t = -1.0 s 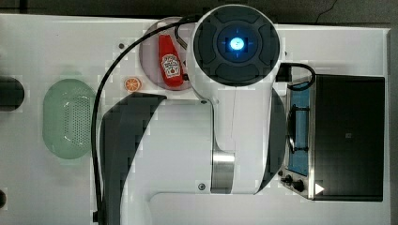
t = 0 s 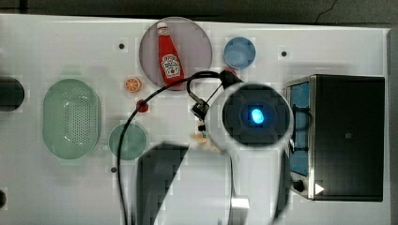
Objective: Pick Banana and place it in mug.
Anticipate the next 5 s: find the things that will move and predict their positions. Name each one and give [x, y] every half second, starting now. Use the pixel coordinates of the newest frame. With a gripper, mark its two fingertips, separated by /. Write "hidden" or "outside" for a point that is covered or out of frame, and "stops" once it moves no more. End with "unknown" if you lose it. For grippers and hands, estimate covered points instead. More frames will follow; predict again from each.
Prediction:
peeled toy banana: [207, 138] hidden hidden hidden hidden [209, 137] [219, 132] hidden [145, 147] [126, 144] [127, 140]
gripper: [237, 141]/[206, 116] [224, 144]/[196, 138] [222, 132]/[195, 134] [223, 134]/[199, 138] [217, 136]/[201, 140] [217, 142]/[206, 144] [229, 131]/[215, 134] [213, 127]/[196, 129] [155, 142]/[139, 143] [127, 143]/[111, 144] [134, 139]/[120, 139]

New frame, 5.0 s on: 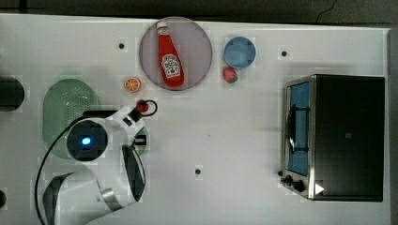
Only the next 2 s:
gripper: [133, 139]/[119, 139] [141, 147]/[118, 146] [145, 145]/[116, 144] [188, 132]/[152, 120] [275, 140]/[237, 113]

